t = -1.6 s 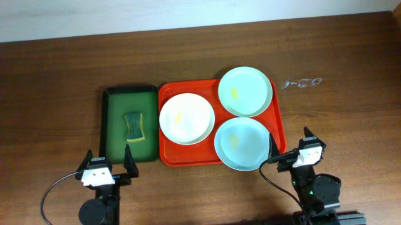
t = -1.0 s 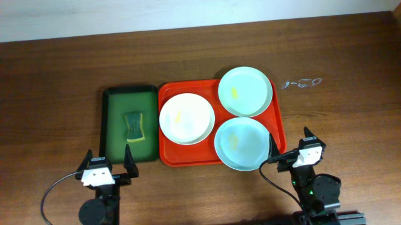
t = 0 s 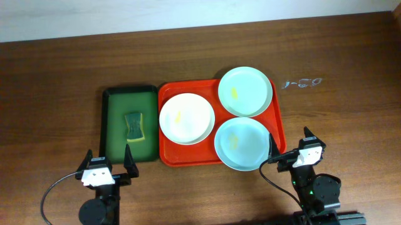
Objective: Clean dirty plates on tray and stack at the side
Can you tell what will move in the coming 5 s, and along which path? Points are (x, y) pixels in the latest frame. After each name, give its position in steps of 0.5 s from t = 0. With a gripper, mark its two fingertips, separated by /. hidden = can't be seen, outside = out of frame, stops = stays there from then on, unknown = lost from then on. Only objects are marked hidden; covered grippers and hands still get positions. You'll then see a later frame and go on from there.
robot's left gripper: (92, 151)/(125, 146) (92, 150)/(126, 146) (92, 150)/(126, 146) (92, 150)/(126, 146) (92, 150)/(126, 146) (93, 150)/(126, 146) (100, 153)/(133, 150) (117, 139)/(136, 135) (126, 131)/(126, 131) (130, 123)/(130, 123) (130, 123)/(131, 123)
robot's right gripper: (272, 134)/(304, 128) (272, 134)/(304, 128) (272, 134)/(304, 128) (271, 134)/(304, 128) (277, 139)/(311, 130) (264, 109)/(296, 103) (256, 110)/(272, 110) (228, 120)/(244, 119) (217, 118)/(236, 117) (216, 108)/(230, 108) (213, 114)/(217, 114)

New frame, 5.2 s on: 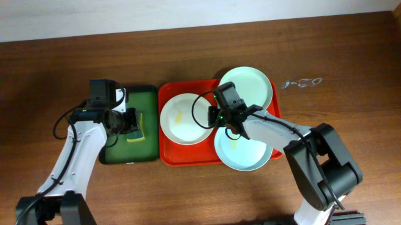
white plate: (187, 119) (190, 121) (192, 122) (191, 123) (191, 123) (190, 124) (187, 125) (190, 126) stops
green and yellow sponge: (135, 127) (135, 127) (135, 127) (135, 127) (133, 121) (134, 112) (149, 109) (174, 112) (175, 118) (180, 117) (184, 119)
robot's left gripper: (130, 123)/(132, 123) (127, 121)/(134, 119) (130, 126)/(138, 124) (130, 127)/(141, 125) (136, 130)/(136, 130) (138, 109)/(138, 109) (155, 107)/(155, 107) (176, 111)/(176, 111) (177, 114)/(177, 114) (189, 121)/(189, 121) (184, 120)/(184, 120)
robot's right gripper: (215, 115)/(215, 115) (219, 121)/(220, 121) (219, 121)/(219, 121) (218, 121)/(218, 121) (215, 122)/(221, 121) (214, 123)/(215, 123) (214, 124)/(214, 124) (212, 123)/(220, 123) (216, 123)/(217, 123) stops

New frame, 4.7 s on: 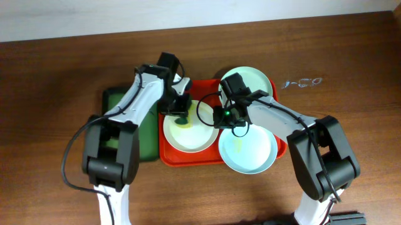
green and yellow sponge: (184, 116) (184, 121) (184, 127) (184, 132) (186, 135) (183, 125) (178, 123) (141, 108) (127, 115) stops
robot's left gripper: (187, 115)/(187, 115) (185, 123)/(185, 123) (183, 118)/(183, 118) (187, 131)/(187, 131) (180, 133)/(180, 133) (183, 116)/(183, 116) (188, 125)/(188, 125) (153, 101)/(153, 101) (126, 115)/(126, 115) (85, 87)/(117, 79) (58, 87)/(94, 74)

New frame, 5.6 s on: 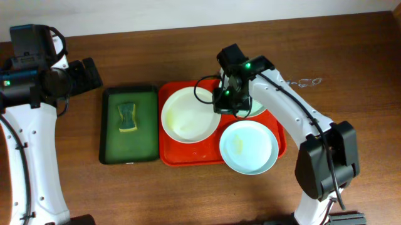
white plate: (190, 115) (156, 109) (137, 116) (131, 109) (136, 105) (177, 98) (276, 86) (319, 101) (311, 99) (306, 99) (306, 99)
robot's right gripper: (219, 112)/(219, 112) (183, 104)/(183, 104) (161, 106)/(161, 106) (144, 99)/(144, 99) (147, 98)/(147, 97) (178, 91)/(178, 91) (308, 89)/(308, 89) (345, 114)/(345, 114) (319, 107)/(329, 117) (287, 131)/(307, 138) (274, 152)/(280, 154)

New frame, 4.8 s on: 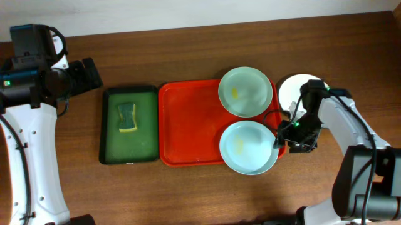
light blue plate: (249, 148) (247, 148) (199, 137) (200, 132) (201, 127) stops
robot's right gripper: (274, 147)/(288, 151) (274, 153)/(275, 153) (225, 139)/(225, 139) (226, 128)/(227, 128) (220, 127)/(239, 131) (241, 126)/(241, 126) (251, 128)/(251, 128) (250, 130)/(250, 130) (236, 127)/(245, 128) (227, 125)/(234, 126) (226, 129)/(229, 130)

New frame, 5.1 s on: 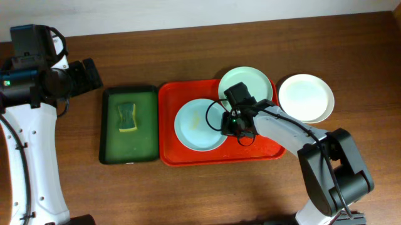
light blue plate: (202, 125) (204, 130) (206, 135) stops
robot's left gripper: (59, 88)/(95, 75) (59, 88)/(95, 75) (59, 88)/(95, 75) (59, 88)/(95, 75) (96, 102)/(126, 93) (121, 119)/(144, 115) (125, 111)/(144, 108) (125, 108)/(144, 105) (124, 112)/(143, 109) (123, 116)/(137, 114) (119, 118)/(132, 115)
robot's right gripper: (228, 130)/(228, 131) (231, 138)/(231, 138) stops

